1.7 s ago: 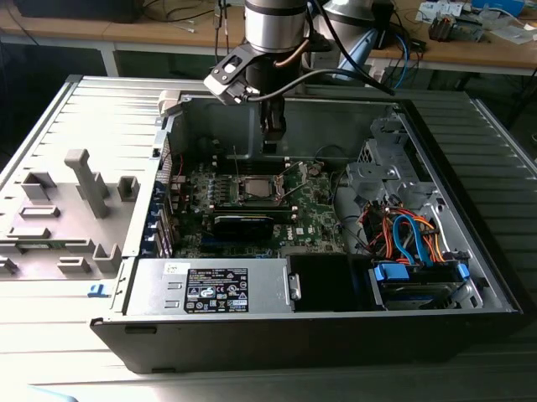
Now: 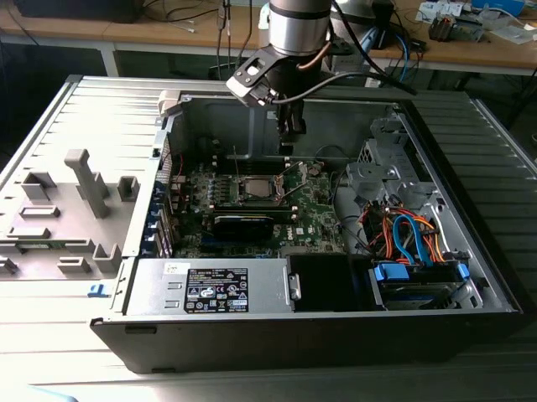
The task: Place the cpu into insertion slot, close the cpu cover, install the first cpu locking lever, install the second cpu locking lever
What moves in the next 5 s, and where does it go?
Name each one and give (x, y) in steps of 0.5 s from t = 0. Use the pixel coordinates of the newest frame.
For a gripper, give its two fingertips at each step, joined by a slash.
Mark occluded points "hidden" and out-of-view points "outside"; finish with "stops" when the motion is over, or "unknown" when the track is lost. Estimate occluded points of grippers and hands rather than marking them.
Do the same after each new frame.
gripper: (285, 153)/(285, 153) (290, 155)/(290, 155) (290, 156)/(290, 156) (291, 157)/(291, 157) (293, 158)/(293, 158) (294, 158)/(294, 158) (296, 159)/(296, 159) (297, 159)/(297, 159) (299, 159)/(299, 159) stops

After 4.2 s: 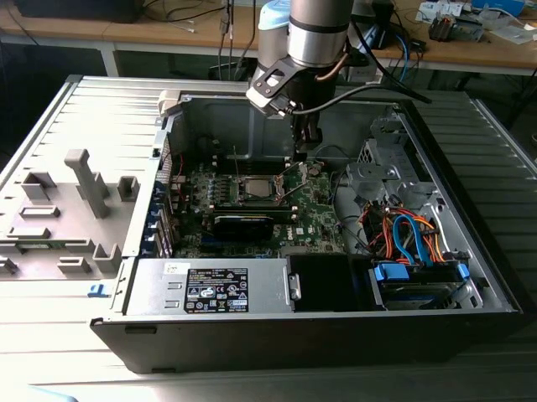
gripper: (299, 160)/(299, 159) (301, 160)/(301, 160) (302, 161)/(302, 160) (304, 161)/(304, 161) (306, 162)/(306, 162) (306, 162)/(306, 162) (307, 163)/(307, 163) (308, 163)/(308, 163) (309, 164)/(309, 164) stops

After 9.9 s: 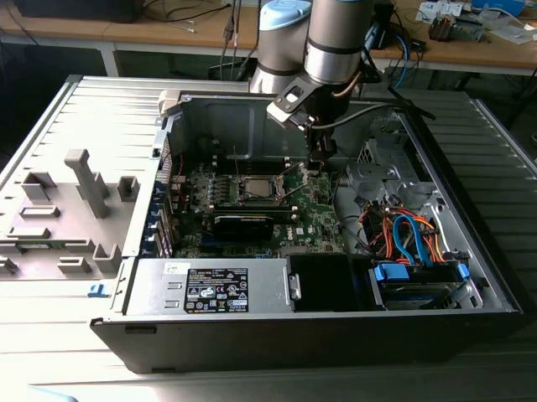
metal CPU socket cover: (292, 180) (292, 180) (291, 179) (291, 179) (288, 178) (286, 178) (282, 177) (279, 177) (277, 177) stops
gripper: (313, 167)/(313, 167) (321, 167)/(321, 167) (318, 171)/(318, 170) (310, 171)/(310, 171) (304, 172)/(303, 172) (298, 173)/(298, 172) (295, 173)/(295, 173) (290, 174)/(290, 174) (287, 174)/(287, 174) (283, 175)/(283, 175) (279, 176)/(279, 176)

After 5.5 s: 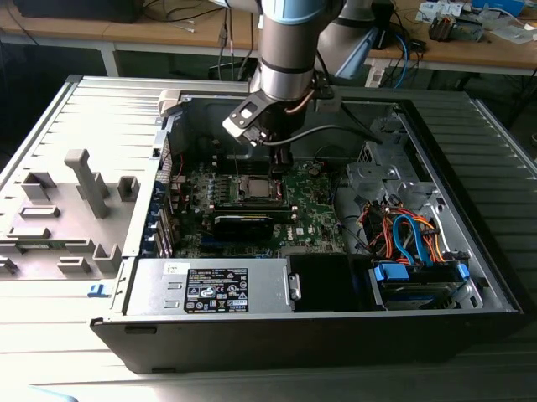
metal CPU socket cover: (273, 178) (271, 178) (270, 179) (269, 179) (268, 180) (267, 181) (264, 183) (262, 186) stops
gripper: (276, 178)/(275, 178) (273, 179)/(273, 179) (271, 180)/(271, 180) (270, 181)/(270, 181) (269, 182)/(269, 182) (268, 184)/(268, 184) (265, 185)/(265, 185) (263, 183)/(263, 183) (256, 183)/(256, 183) (251, 185)/(251, 185) (250, 186)/(250, 186)

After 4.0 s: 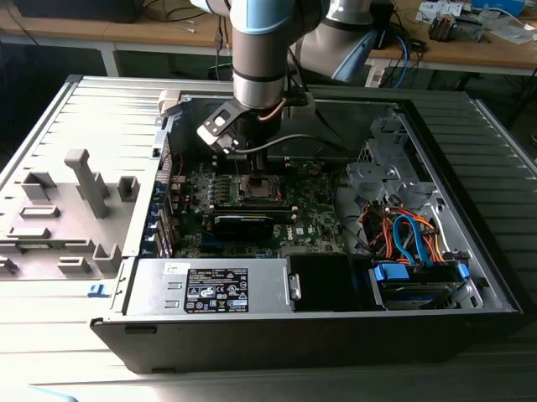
gripper: (256, 183)/(256, 183) (251, 185)/(251, 185) (250, 186)/(250, 186) (252, 183)/(252, 183) (255, 180)/(254, 180) (256, 178)/(256, 177) (258, 178)/(258, 177) (261, 176)/(261, 176) (263, 169)/(263, 169) stops

